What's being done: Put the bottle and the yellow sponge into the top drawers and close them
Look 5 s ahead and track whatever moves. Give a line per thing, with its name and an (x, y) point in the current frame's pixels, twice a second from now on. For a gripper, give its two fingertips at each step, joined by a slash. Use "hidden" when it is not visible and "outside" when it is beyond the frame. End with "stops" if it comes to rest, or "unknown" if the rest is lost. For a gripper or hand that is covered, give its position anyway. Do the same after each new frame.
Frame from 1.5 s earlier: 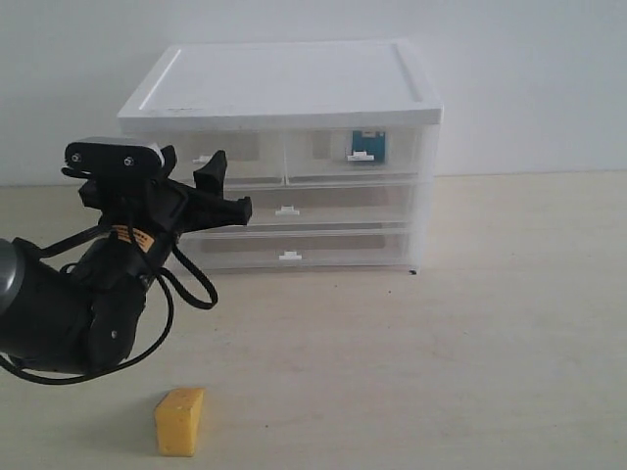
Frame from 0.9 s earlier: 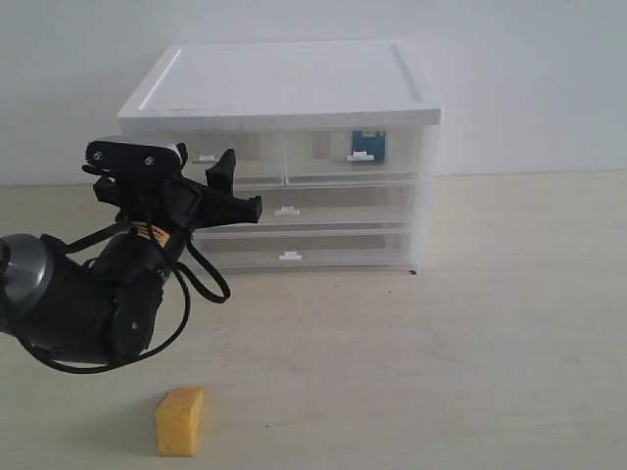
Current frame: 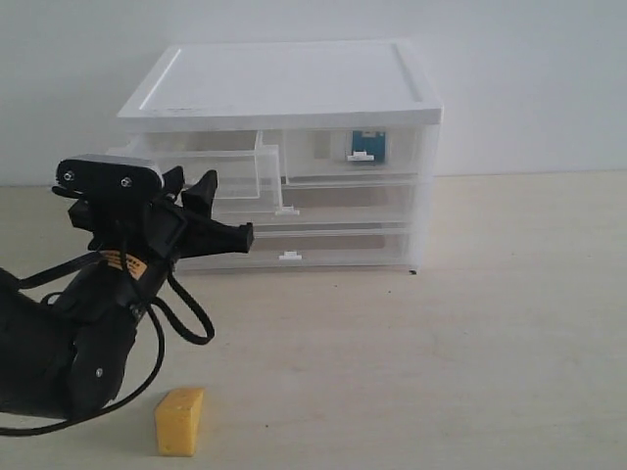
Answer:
yellow sponge: (179, 421) (179, 421) (179, 421) (179, 421) (179, 421) (179, 421) (179, 421) (180, 423) (192, 377) (203, 331) (198, 280)
small clear plastic drawer: (204, 170) (198, 183) (191, 195) stops
robot's left gripper: (178, 174)/(208, 179) (167, 208)/(200, 214) (162, 232)/(229, 247) (150, 295)/(220, 326) (172, 417)/(227, 464) (120, 408)/(178, 445) (138, 402)/(199, 425) (150, 408)/(200, 428) (140, 405)/(172, 422) (172, 323)/(206, 346) (177, 140)/(215, 159)

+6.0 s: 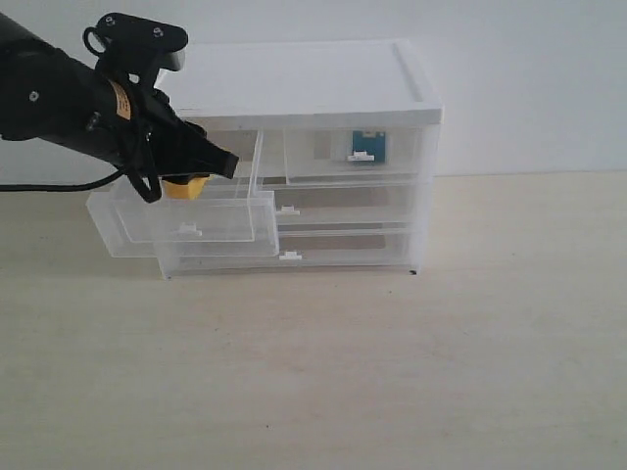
yellow sponge: (187, 177) (196, 195) (195, 195) (195, 195) (198, 186) (204, 169) (210, 152) (212, 146) stops
small clear plastic drawer: (190, 198) (190, 198) (190, 198) (190, 198) (195, 190) (204, 174) (213, 158) (216, 153) stops
robot's left gripper: (169, 160)/(201, 171) (168, 160)/(222, 176) (127, 172)/(132, 174) (158, 242)/(162, 244) (186, 204)/(189, 205) (203, 177)/(206, 179) (201, 155)/(204, 156) (193, 163)/(197, 164) (99, 168)/(103, 170) outside outside

